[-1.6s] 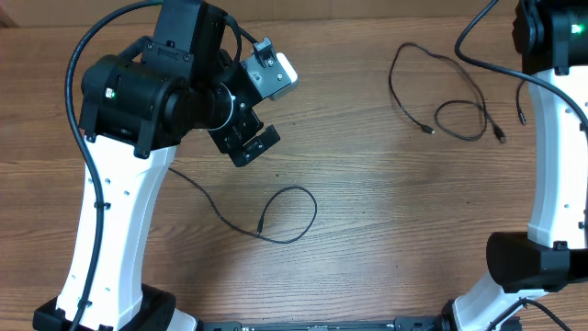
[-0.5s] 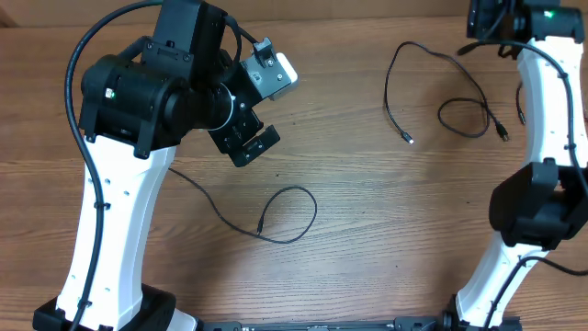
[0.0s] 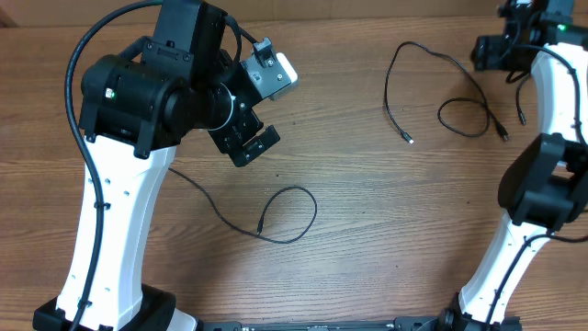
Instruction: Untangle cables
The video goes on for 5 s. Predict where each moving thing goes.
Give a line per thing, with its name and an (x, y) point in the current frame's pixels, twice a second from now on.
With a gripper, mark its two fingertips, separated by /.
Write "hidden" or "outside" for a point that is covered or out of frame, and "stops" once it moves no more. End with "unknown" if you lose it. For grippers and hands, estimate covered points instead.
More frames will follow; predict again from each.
thicker black USB cable: (446, 95) (446, 95) (446, 95) (435, 96) (430, 95) (443, 70) (450, 64) (451, 64) (451, 64) (450, 63) (470, 64)
robot's right gripper: (471, 61)/(505, 60) (457, 85)/(488, 84) (453, 98)/(479, 97) (464, 100)/(468, 100) (466, 97)/(466, 97) (488, 49)/(488, 49) (567, 2)/(567, 2) (549, 25)/(573, 36) (483, 70)/(512, 77) (474, 88)/(499, 94) (487, 90)/(487, 90)

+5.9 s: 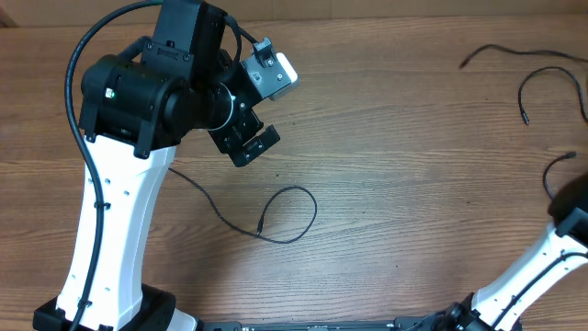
thicker black USB cable: (566, 70) (563, 101) (562, 107) stops
robot's left gripper: (244, 89)/(276, 139) (244, 89)/(276, 139) (244, 89)/(276, 139) (244, 88)/(276, 138) (247, 90)/(280, 139) (204, 140)/(254, 163) (219, 176)/(262, 191) (236, 196)/(271, 218) (245, 188)/(275, 215) (250, 192)/(268, 228) (252, 186)/(280, 213)
robot's right gripper: outside outside (472, 58)/(508, 72) (389, 70)/(425, 71) (379, 70)/(414, 68) (379, 69)/(414, 67) stops

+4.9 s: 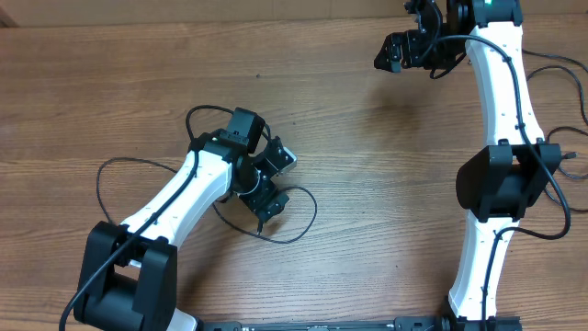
long thin black cable: (213, 200) (213, 200) (213, 200) (212, 181) (210, 156) (208, 132) (203, 121) (197, 114) (191, 106) (195, 103) (279, 93)
robot's left gripper: (254, 182)/(281, 210) (250, 192)/(279, 218) (249, 194)/(279, 218) (260, 196)/(272, 205) (255, 202)/(255, 202) (240, 99)/(240, 99) (225, 44)/(225, 44) (214, 15)/(215, 14) (202, 13)/(202, 13) (166, 21)/(185, 15) (149, 49)/(208, 37)
robot's right gripper: (379, 66)/(414, 63) (379, 66)/(414, 63) (379, 65)/(414, 62) (379, 65)/(414, 62) (379, 66)/(414, 63) (360, 62)/(388, 63) (294, 79)/(317, 70) (237, 62)/(259, 49) (224, 52)/(227, 51) (246, 46)/(246, 46) (342, 16)/(342, 16)

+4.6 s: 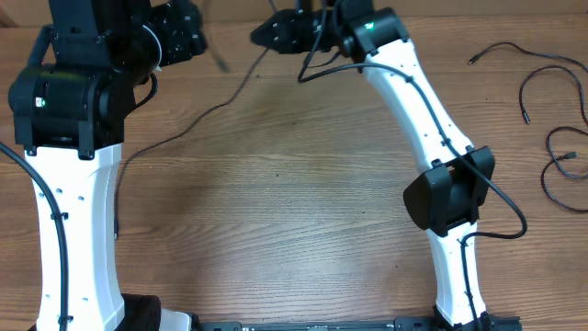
long thin black cable: (197, 103) (300, 90) (399, 94) (499, 99) (538, 109) (537, 123) stops
robot's left gripper: (152, 28)/(200, 14) (149, 51)/(209, 38) (150, 53)/(209, 41) (150, 57)/(209, 45) (151, 59)/(210, 47) (160, 63)/(216, 52) (160, 65)/(217, 54) (160, 71)/(217, 59) (158, 81)/(215, 73) stops
robot's right gripper: (258, 39)/(258, 39) (373, 10)/(373, 10) outside outside outside outside outside (529, 37)/(565, 52) (377, 47)/(414, 45) (346, 60)/(385, 51) (346, 60)/(385, 51)

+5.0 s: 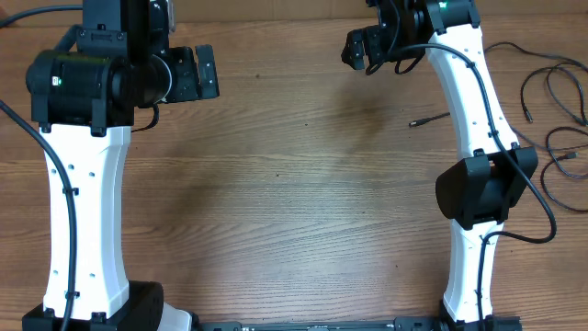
robot's left gripper: (157, 81)/(215, 73) (157, 81)/(214, 73) (168, 83)/(230, 81) (169, 92)/(229, 92) (162, 122)/(220, 130) (145, 169)/(202, 172) (157, 184)/(209, 185) (166, 194)/(214, 194) stops

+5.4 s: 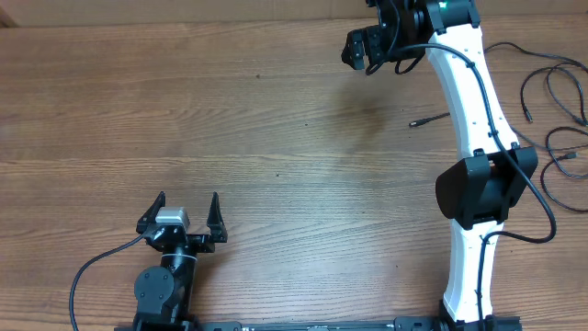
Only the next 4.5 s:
robot's right gripper: (346, 60)/(385, 51) (348, 62)/(387, 53) (354, 27)/(398, 13) (358, 42)/(404, 25) (370, 96)/(417, 76) (388, 165)/(434, 144) (397, 183)/(444, 166) (400, 196)/(445, 184) (418, 188)/(467, 181) (419, 187)/(468, 182)

